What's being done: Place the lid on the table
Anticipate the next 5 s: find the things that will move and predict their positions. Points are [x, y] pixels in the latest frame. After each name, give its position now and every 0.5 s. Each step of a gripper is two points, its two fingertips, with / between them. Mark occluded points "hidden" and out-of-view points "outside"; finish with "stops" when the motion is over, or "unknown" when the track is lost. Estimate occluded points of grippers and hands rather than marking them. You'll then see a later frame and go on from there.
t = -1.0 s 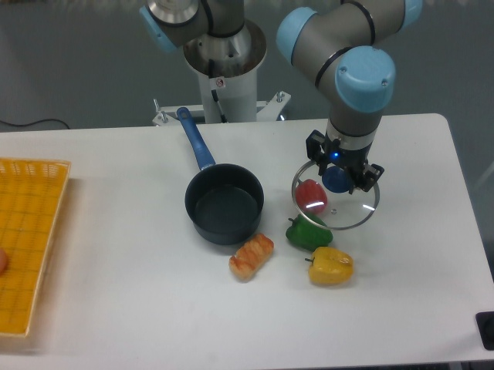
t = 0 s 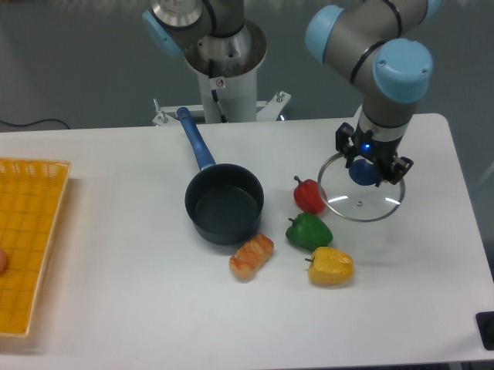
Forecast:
glass lid with blue knob: [361, 187] [378, 186] [394, 190] [396, 200] [395, 208] [393, 210] [391, 211] stops
gripper: [376, 182]/[352, 167] [393, 183]/[370, 167] [408, 187]/[386, 171] [410, 198]/[389, 182] [410, 206]/[388, 191] [407, 208]/[386, 193] [406, 209]/[384, 193] [406, 211]/[382, 193] [405, 211]/[381, 193] [403, 211]/[380, 194] [412, 214]/[379, 190]

